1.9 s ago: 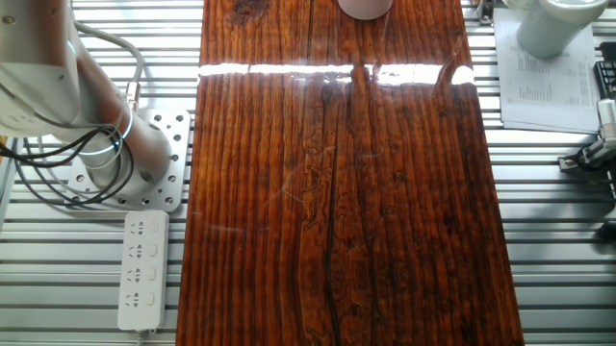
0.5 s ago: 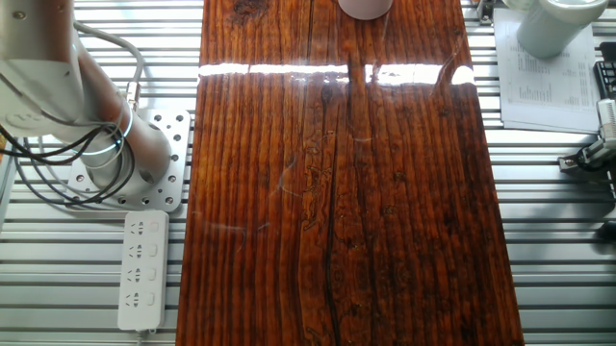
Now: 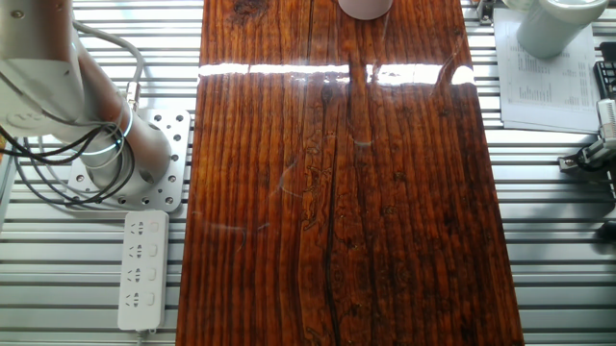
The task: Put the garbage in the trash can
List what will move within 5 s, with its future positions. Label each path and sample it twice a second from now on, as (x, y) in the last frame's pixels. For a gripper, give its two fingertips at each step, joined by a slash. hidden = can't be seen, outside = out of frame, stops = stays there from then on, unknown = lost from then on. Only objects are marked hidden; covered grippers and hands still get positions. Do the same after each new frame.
gripper: outside outside outside (393, 15)/(393, 15) (393, 25)/(393, 25) (401, 70)/(401, 70) (397, 110)/(397, 110) (403, 109)/(403, 109) (403, 108)/(403, 108) (404, 112)/(404, 112) (410, 143)/(410, 143)

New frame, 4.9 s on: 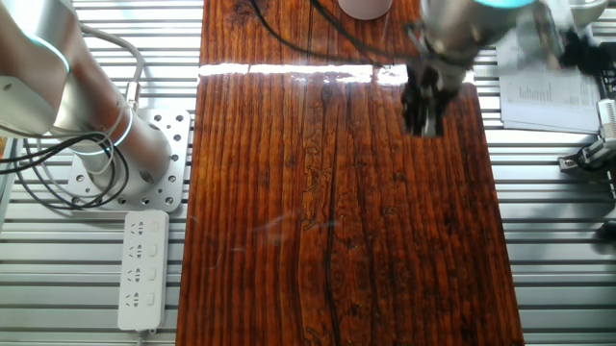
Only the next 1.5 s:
gripper: (409, 136)/(409, 136) (411, 150)/(411, 150) (410, 157)/(410, 157) (410, 163)/(410, 163)

